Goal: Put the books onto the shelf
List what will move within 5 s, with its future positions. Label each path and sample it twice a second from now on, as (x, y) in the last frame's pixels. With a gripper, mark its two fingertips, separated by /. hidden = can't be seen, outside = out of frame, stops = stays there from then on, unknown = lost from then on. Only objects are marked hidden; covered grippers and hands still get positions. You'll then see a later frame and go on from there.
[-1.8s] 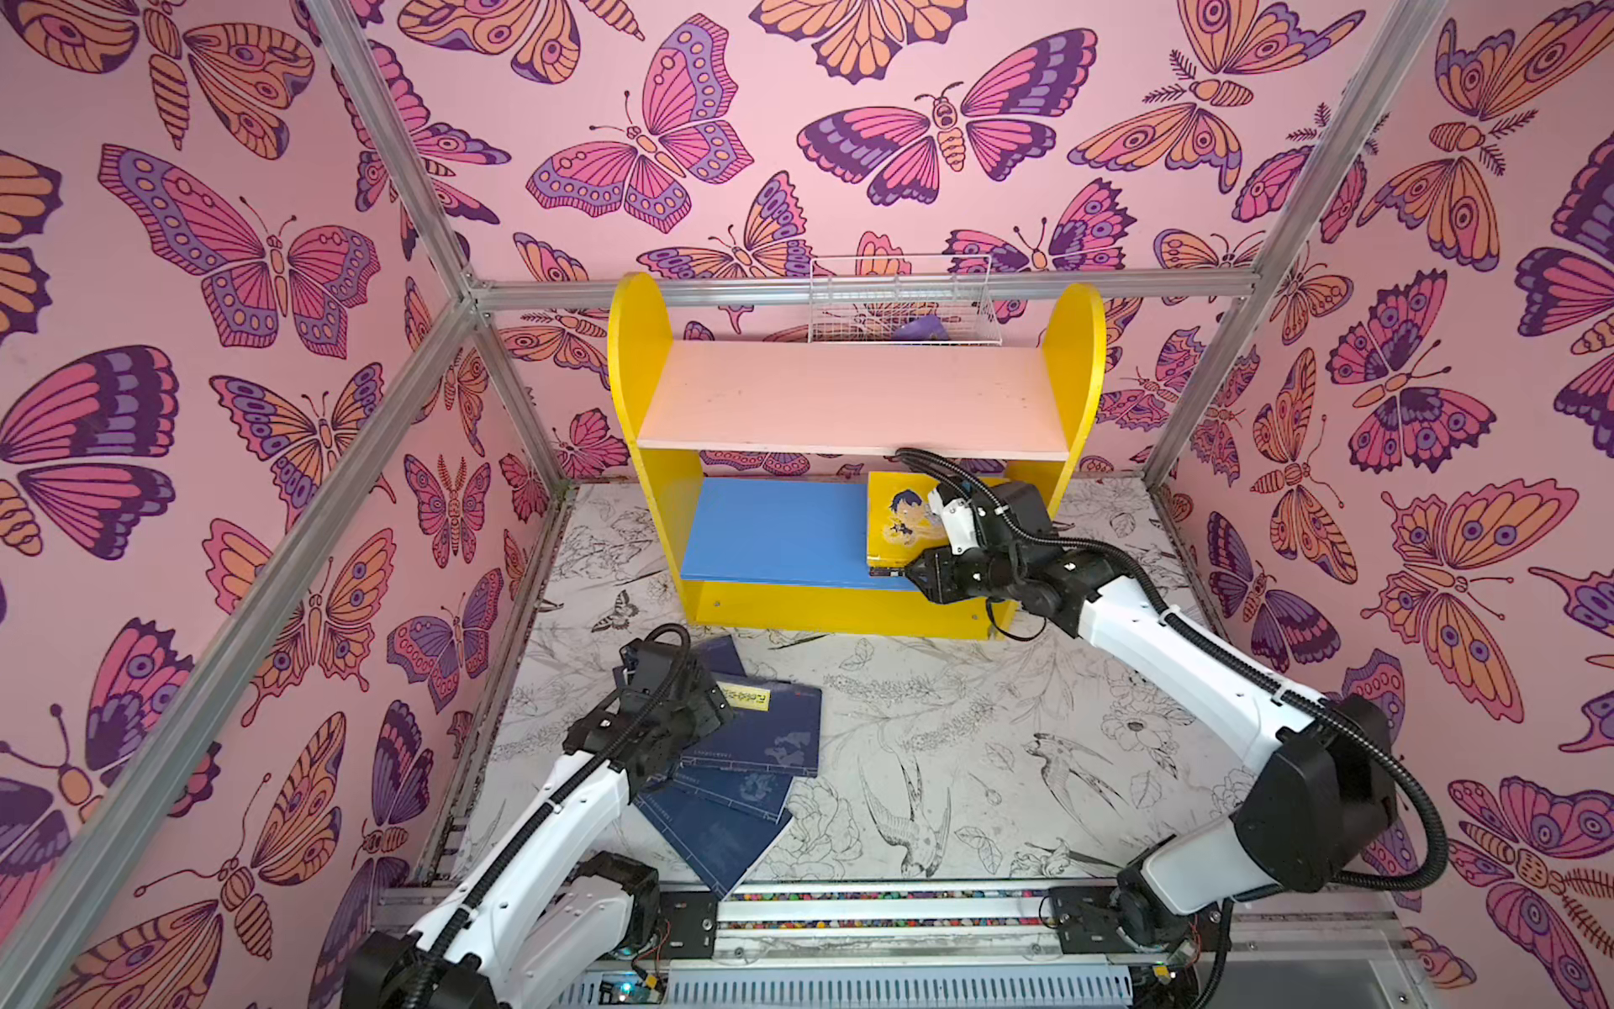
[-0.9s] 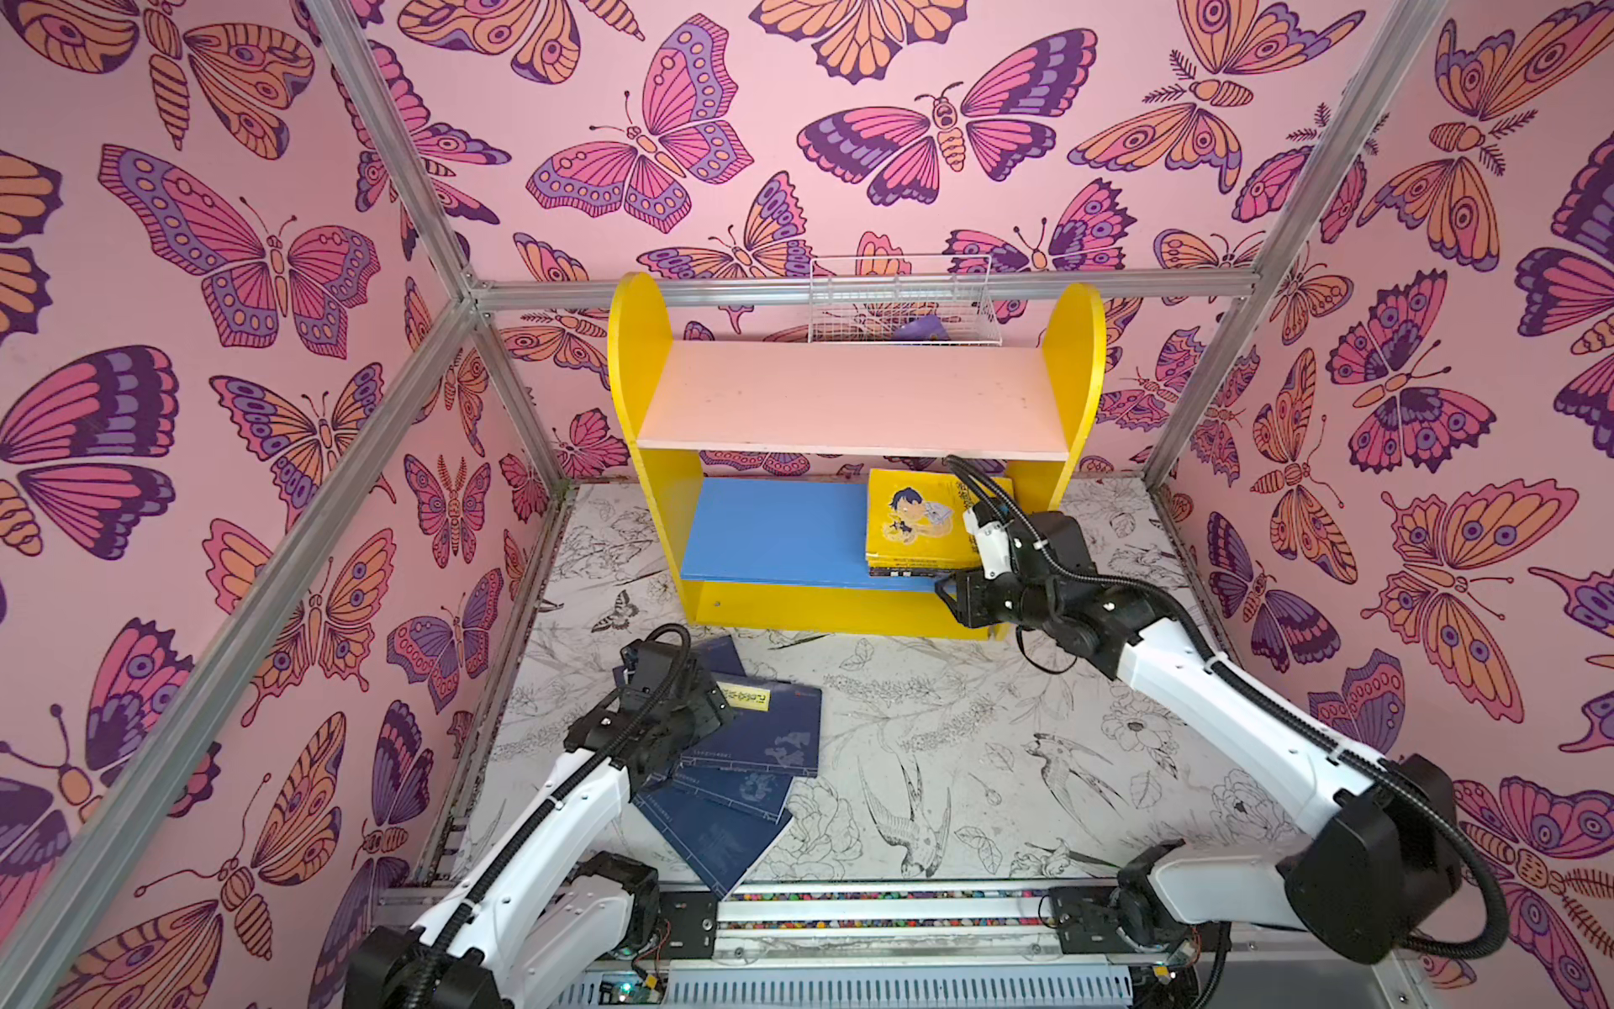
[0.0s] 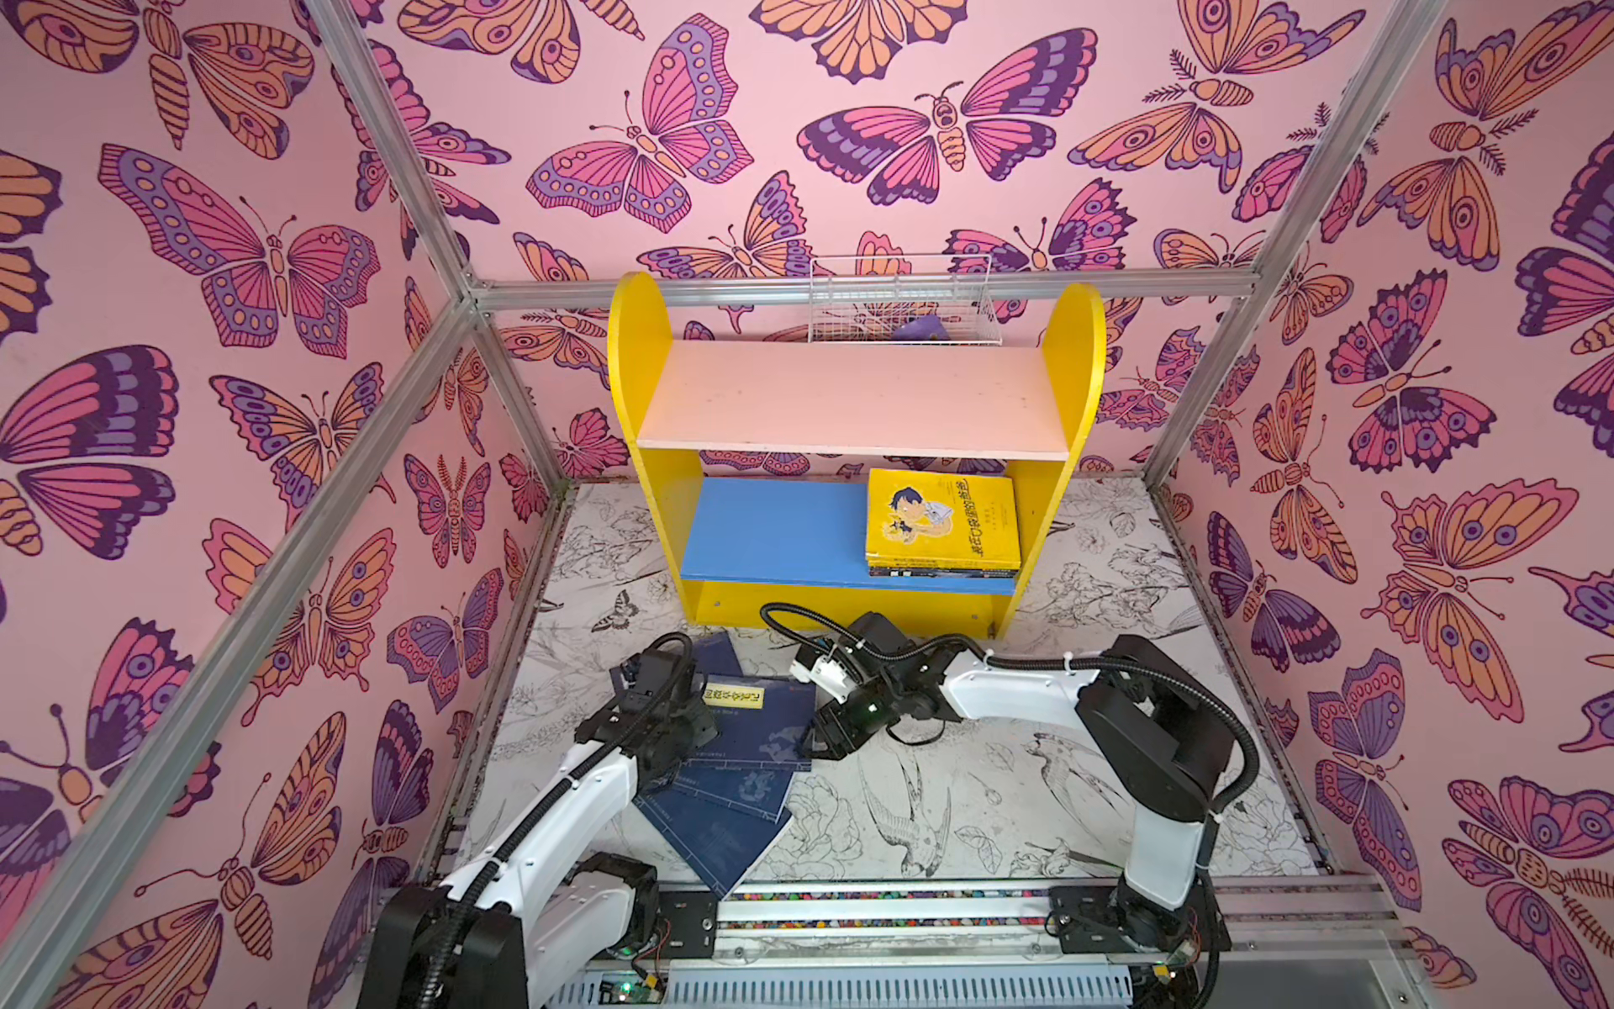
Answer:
navy book with yellow label: (749, 721) (744, 709) (748, 676) (752, 643) (758, 583) (748, 527) (740, 520) (743, 524) stops
left gripper: (704, 726)/(686, 749) (706, 724)/(686, 749) (698, 718)/(680, 743) (691, 712)/(674, 738) (681, 715)/(666, 740) (676, 723)/(661, 748) (677, 724)/(662, 749) (673, 723)/(658, 748) (665, 721)/(650, 746) stops
right gripper: (804, 742)/(812, 754) (787, 711)/(794, 724) (796, 674)/(802, 687) (804, 638)/(810, 650) (807, 586)/(812, 599) (791, 542)/(796, 555) (786, 532)/(791, 545) (782, 560)/(788, 573) (769, 606)/(779, 620) (757, 652)/(769, 667) (743, 666)/(756, 680)

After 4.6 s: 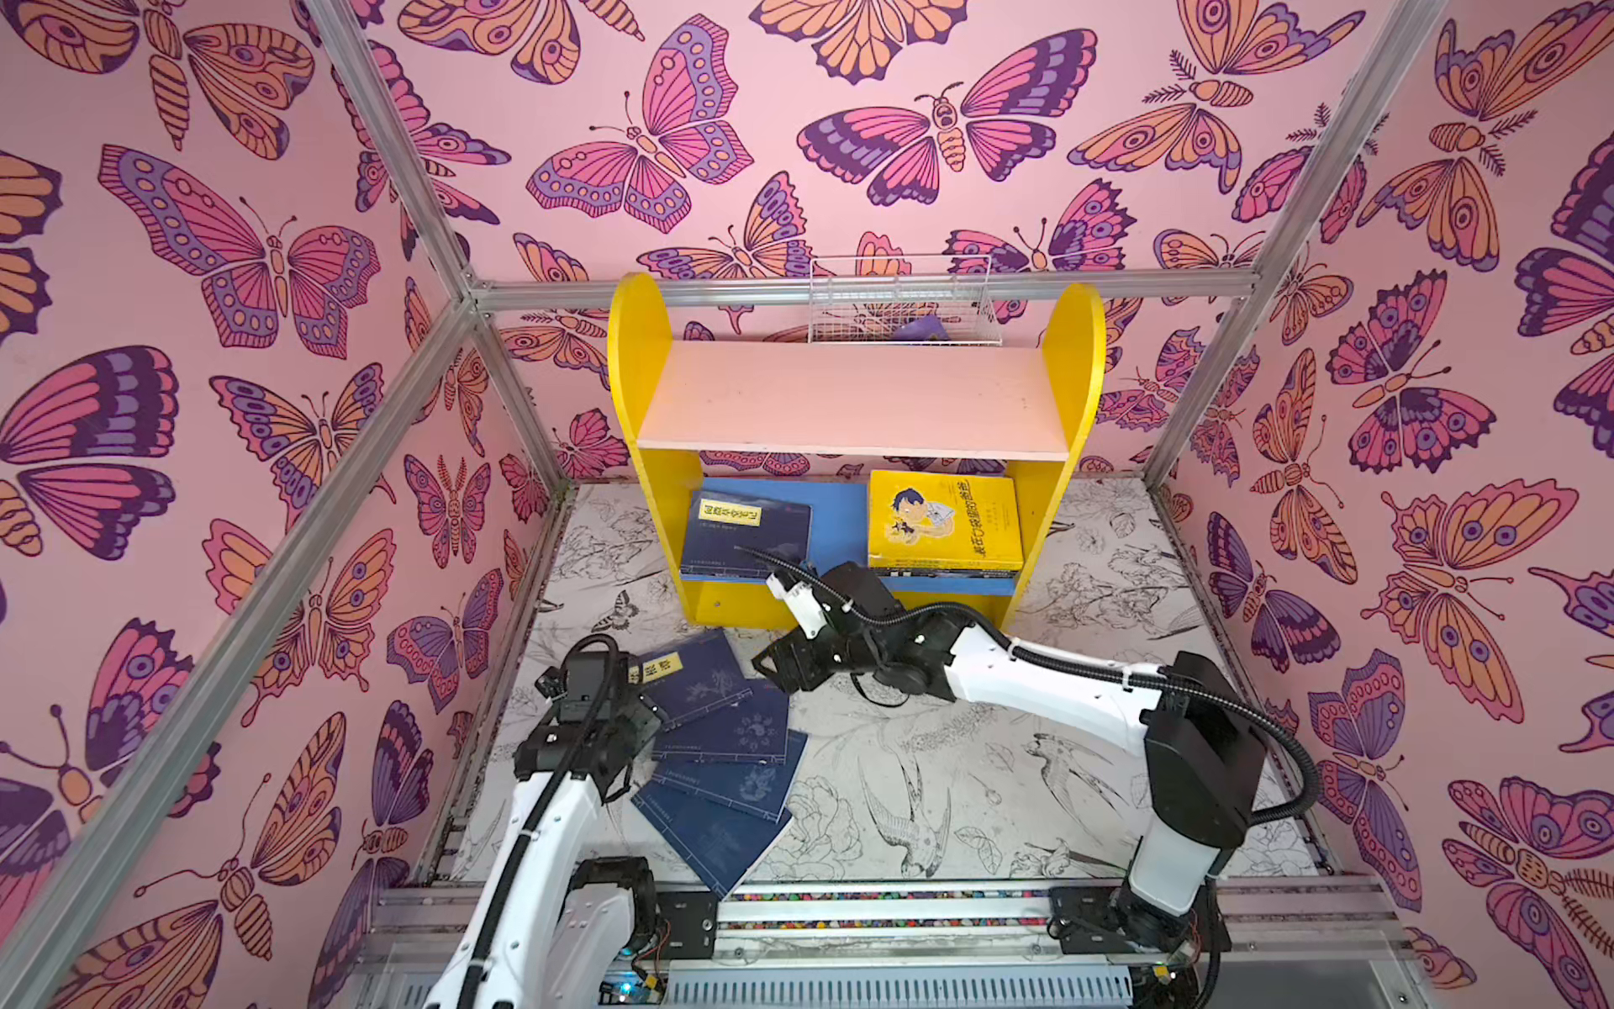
navy book with yellow label: (686, 684) (684, 682) (683, 680) (681, 679) (709, 674) (738, 670) (766, 628) (777, 597) (767, 581) (750, 557) (741, 536)
left gripper: (656, 719)/(641, 744) (654, 717)/(639, 744) (652, 716)/(637, 744) (651, 714)/(635, 744) (668, 697)/(655, 721) (686, 680)/(675, 698) (703, 639)/(697, 652) (707, 612)/(706, 625) (696, 623)/(699, 639) (680, 643)/(686, 665) (668, 674)/(675, 696)
right gripper: (754, 661)/(767, 676) (741, 668)/(753, 681) (727, 674)/(740, 686) (714, 681)/(726, 691) (754, 665)/(764, 678) (794, 650)/(802, 664) (835, 634)/(843, 651) (843, 611)/(855, 637) (824, 588)/(835, 612) (801, 568)/(806, 582) (786, 546)/(788, 556)

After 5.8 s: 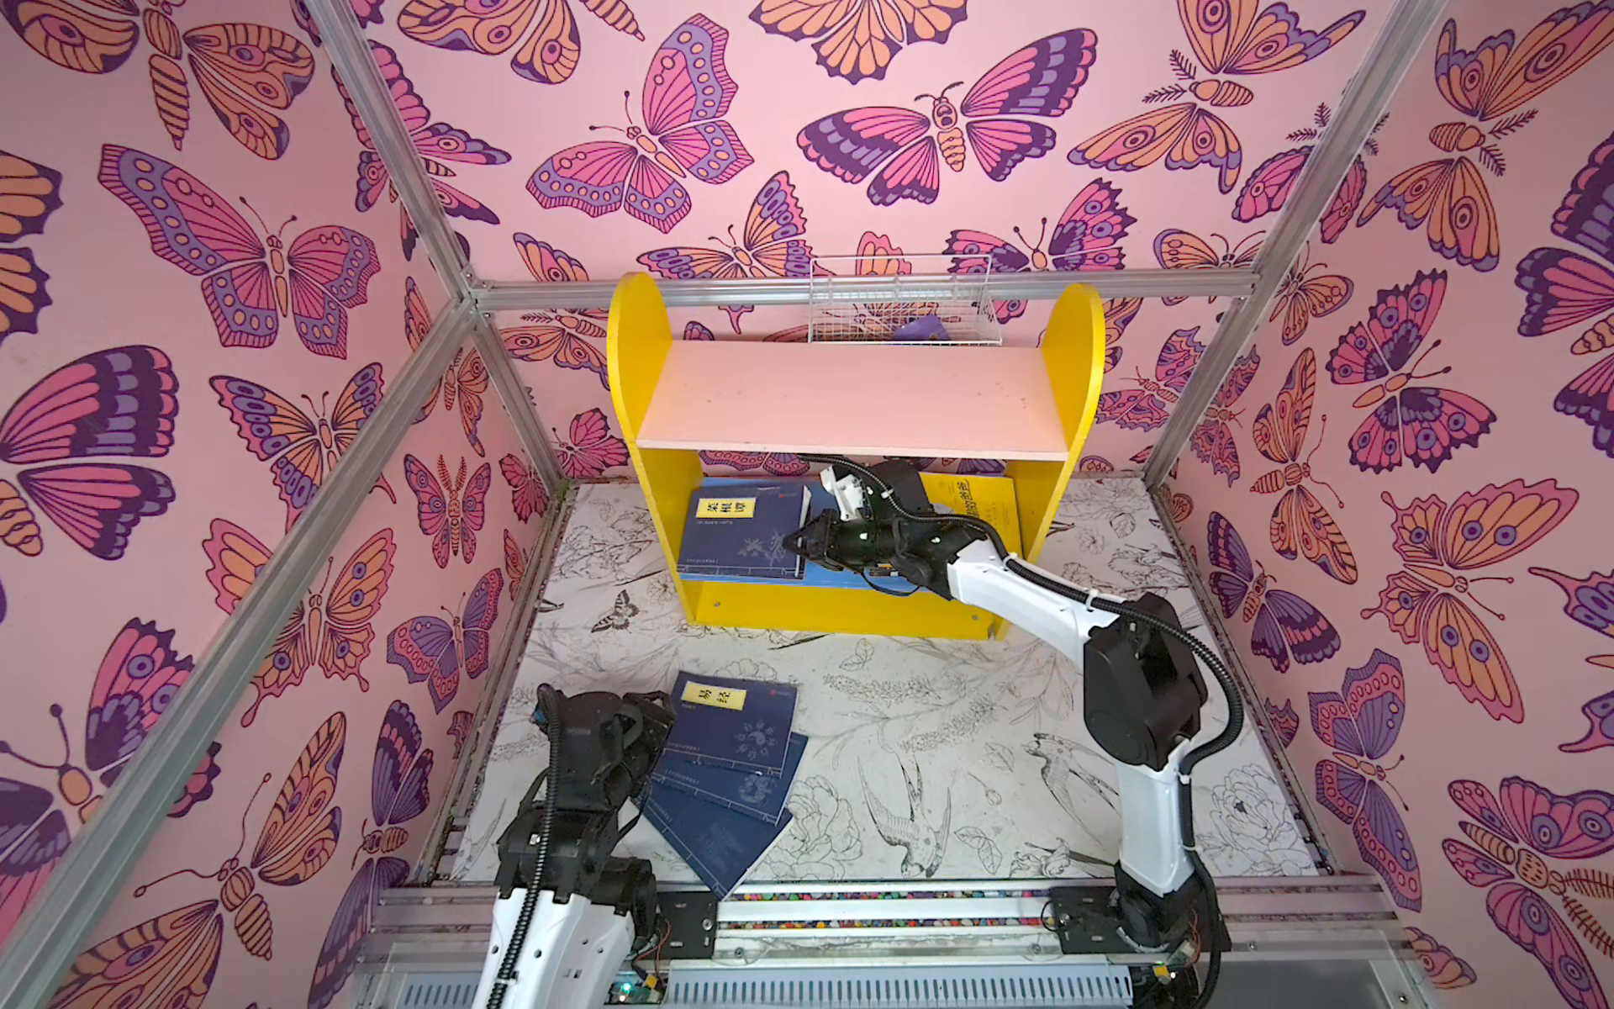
left gripper: (663, 696)/(668, 716) (673, 681)/(676, 702) (681, 669)/(683, 689) stops
right gripper: (784, 537)/(787, 547) (779, 547)/(785, 560) (774, 561)/(785, 576) (774, 603)/(787, 621) (759, 595)/(771, 613) (757, 589)/(770, 606) (763, 590)/(775, 608) (761, 577)/(774, 595) stops

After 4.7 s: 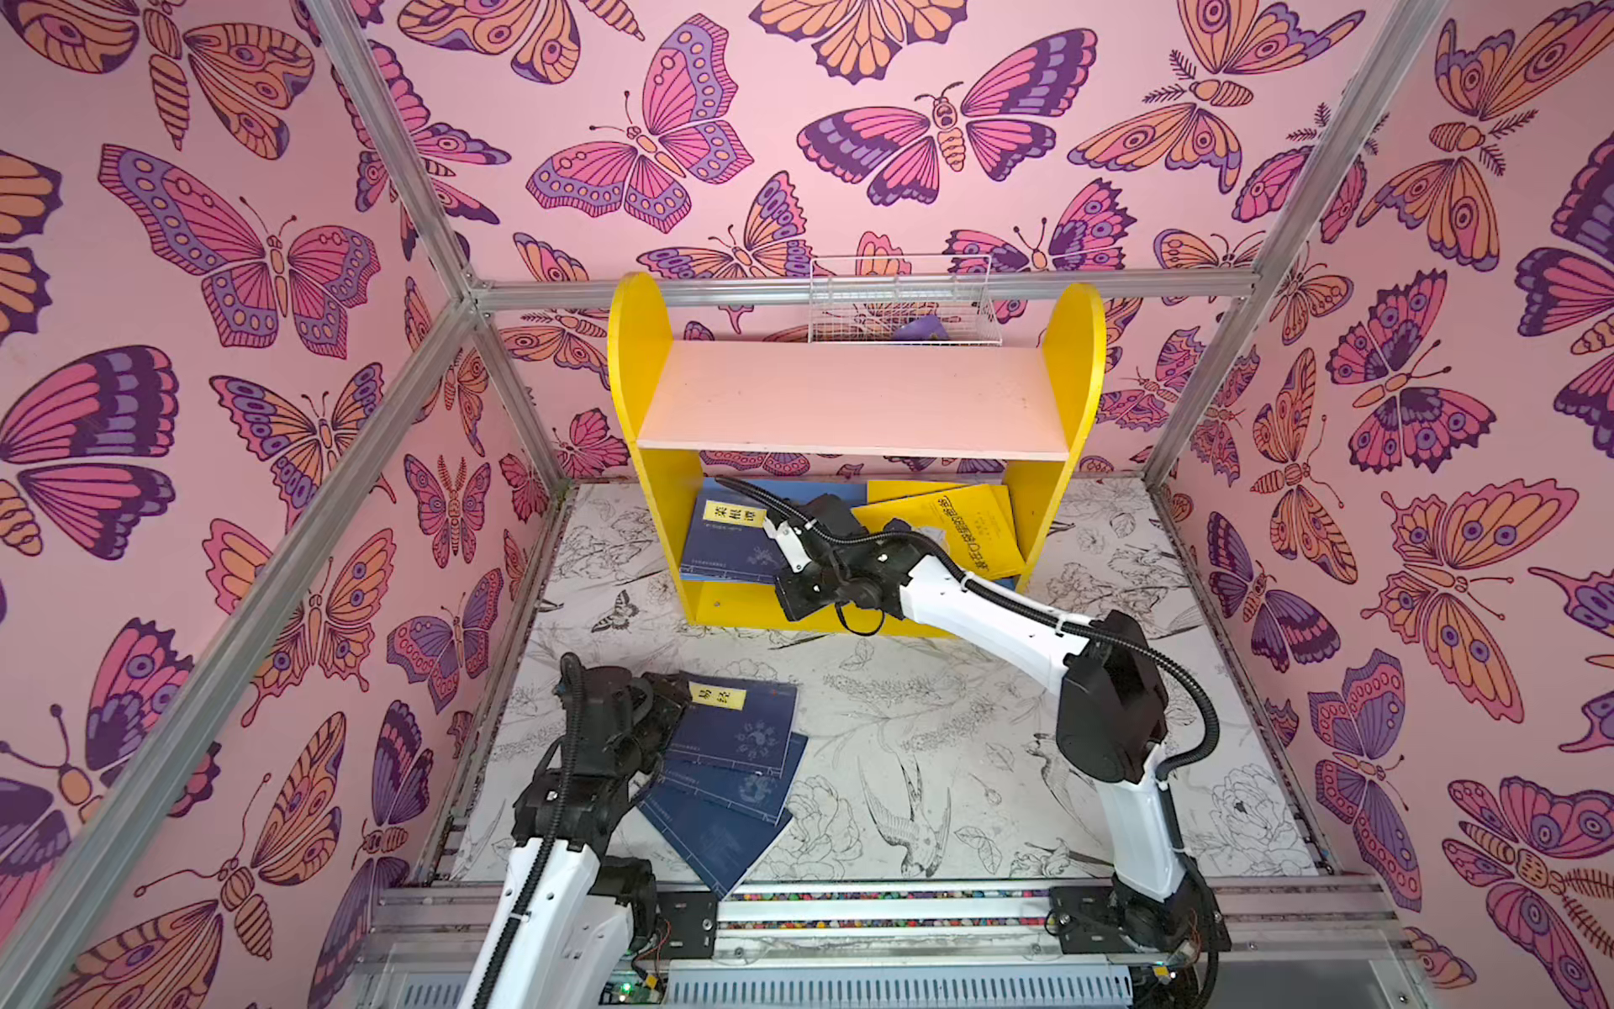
right gripper: (774, 583)/(787, 600) (764, 575)/(777, 593) (784, 583)/(797, 600) (789, 590)/(802, 608) (774, 570)/(787, 588) (796, 561)/(807, 579) (806, 554)/(816, 571) (805, 548)/(815, 566) (801, 544)/(811, 562) (822, 549)/(832, 568) (858, 601)/(870, 620)

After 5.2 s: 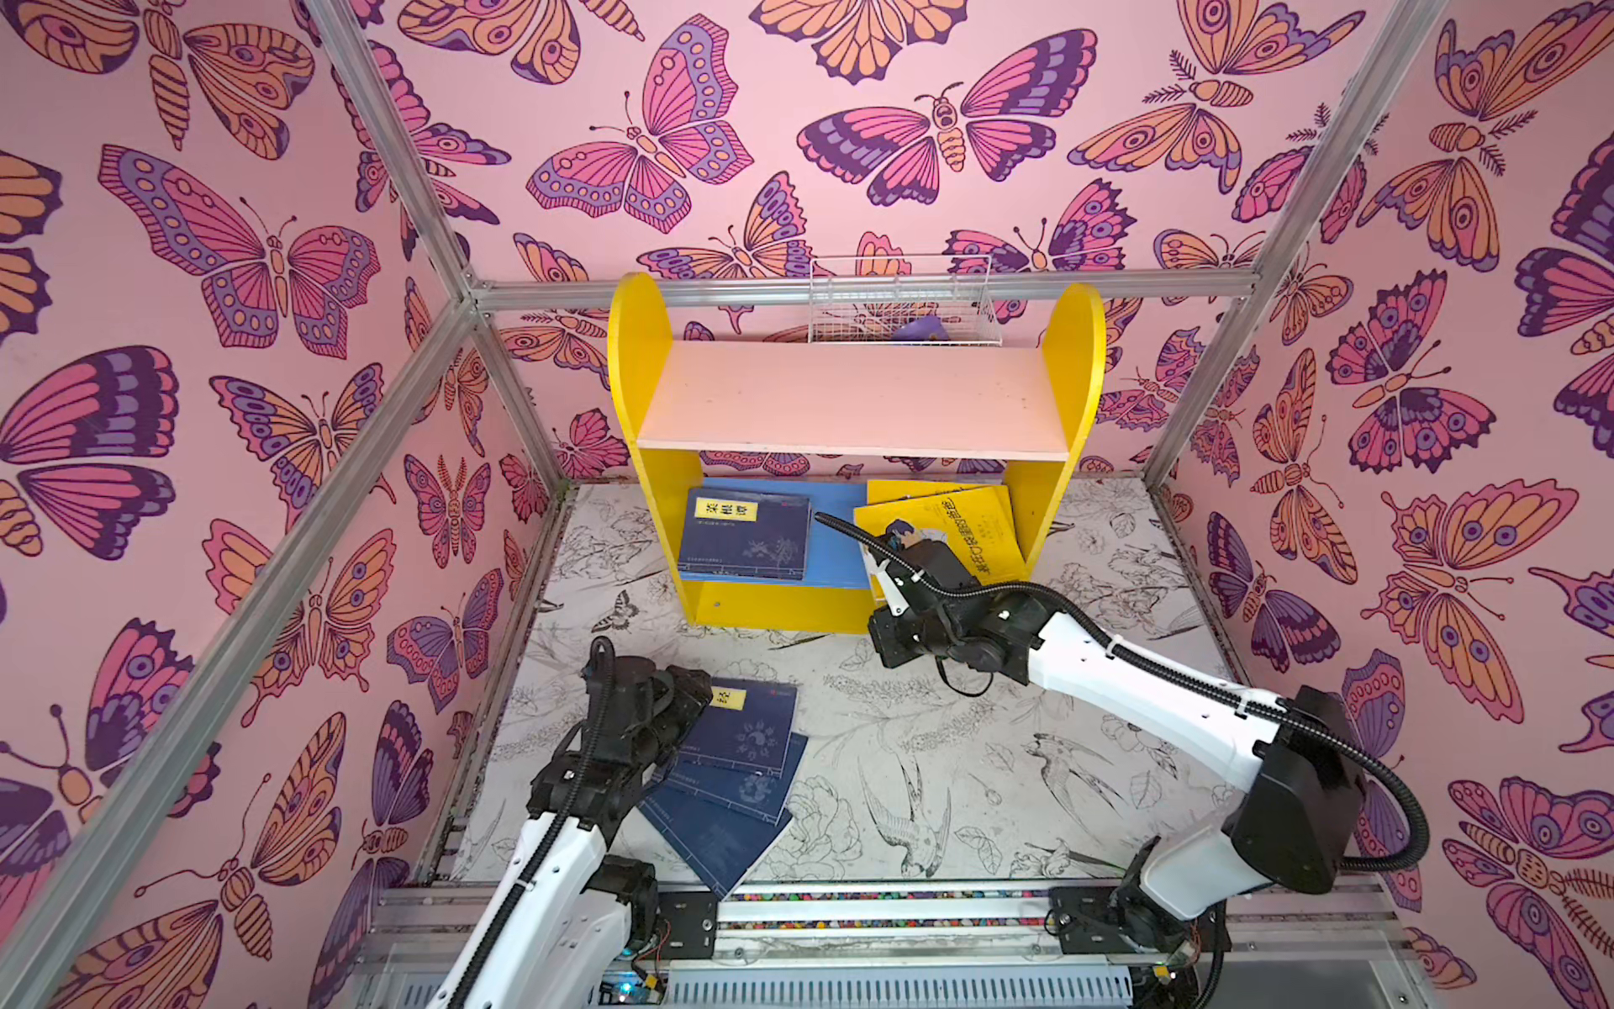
navy book with yellow label: (729, 721) (729, 721) (729, 721) (729, 721) (729, 721) (731, 719) (741, 705) (740, 688) (737, 671) (753, 632) (761, 540)
left gripper: (706, 674)/(706, 694) (706, 668)/(706, 691) (704, 676)/(703, 699) (703, 684)/(699, 707) (699, 693)/(694, 716) (685, 708)/(676, 728) (691, 709)/(680, 730) (697, 705)/(684, 727) (693, 699)/(683, 722) (678, 684)/(675, 707) (679, 707)/(669, 730)
right gripper: (870, 626)/(883, 643) (893, 598)/(903, 618) (873, 625)/(886, 645) (851, 654)/(868, 674) (827, 683)/(846, 703) (785, 717)/(799, 731) (779, 715)/(792, 727) (774, 691)/(786, 704) (782, 664)/(791, 676) (803, 634)/(810, 644) (804, 552)/(809, 565)

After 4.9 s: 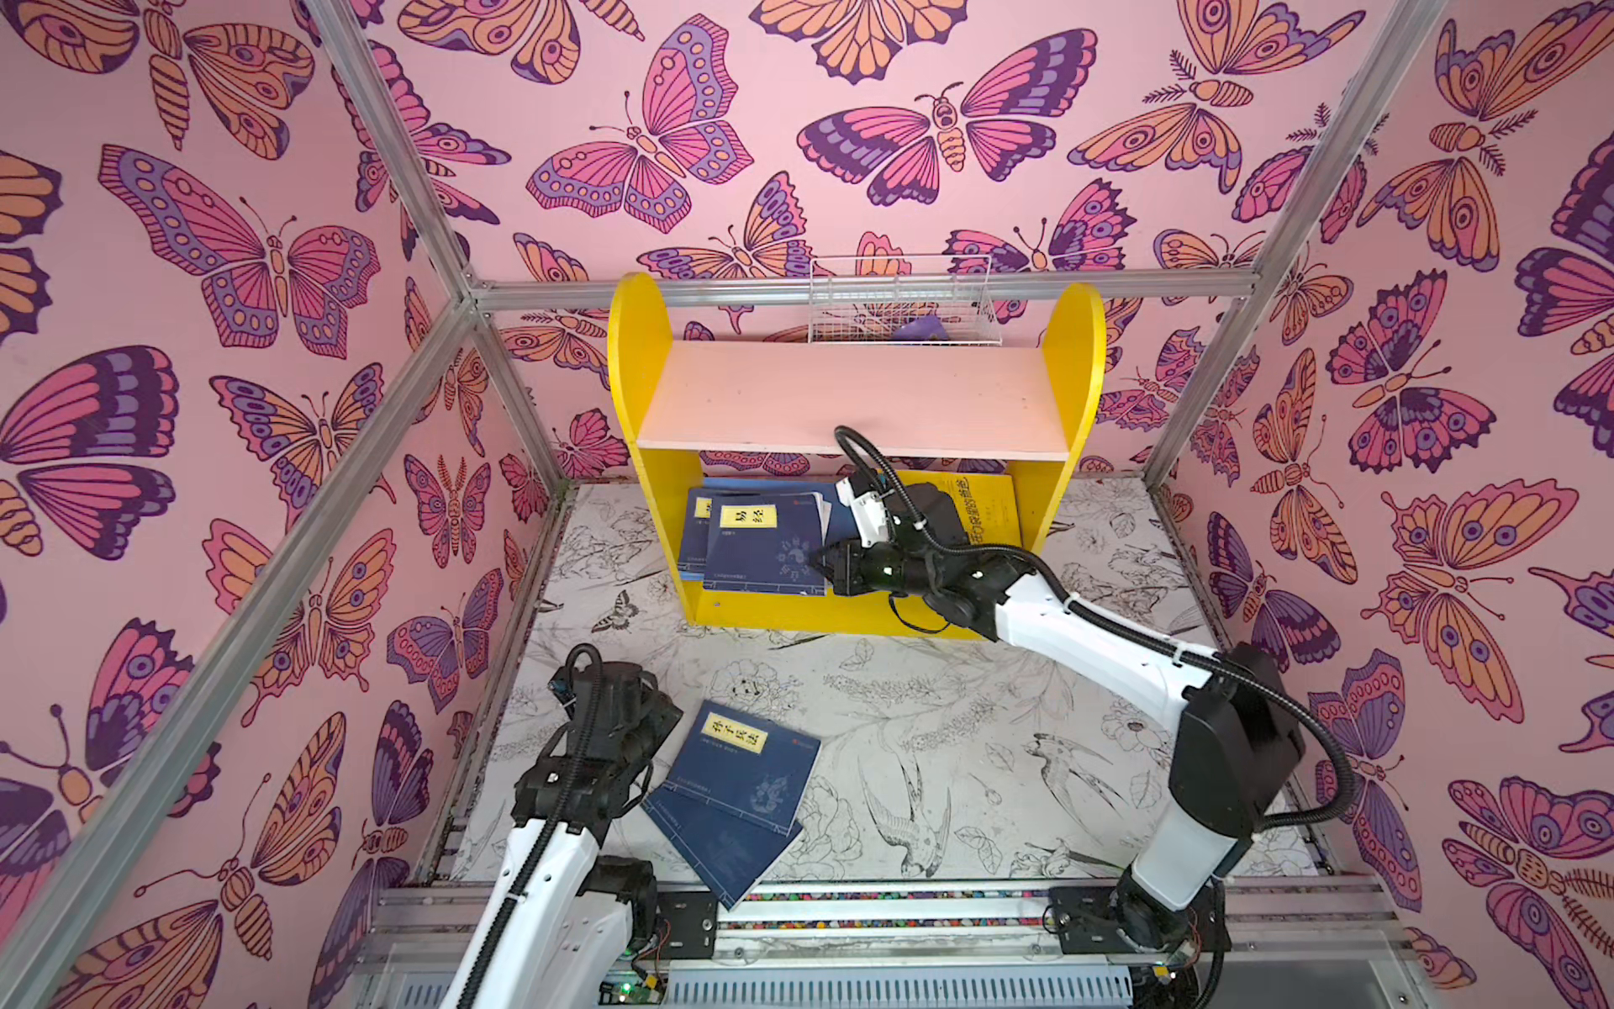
navy book with yellow label: (744, 762) (744, 762) (744, 762) (744, 762) (744, 762) (744, 762) (744, 762) (744, 762) (744, 762) (744, 762) (729, 732)
left gripper: (678, 706)/(668, 729) (681, 714)/(671, 737) (683, 714)/(673, 737) (686, 714)/(676, 737) (686, 714)/(676, 737) (686, 714)/(676, 737) (686, 717)/(676, 740) (689, 721)/(678, 744) (691, 734)/(676, 759) stops
right gripper: (807, 555)/(812, 568) (784, 535)/(789, 547) (772, 525)/(784, 550) (770, 544)/(784, 567) (781, 570)/(796, 590) (786, 581)/(801, 599) (779, 575)/(794, 592) (780, 585)/(796, 602) (804, 674)/(827, 691) (817, 764)/(815, 802) (777, 704)/(772, 726)

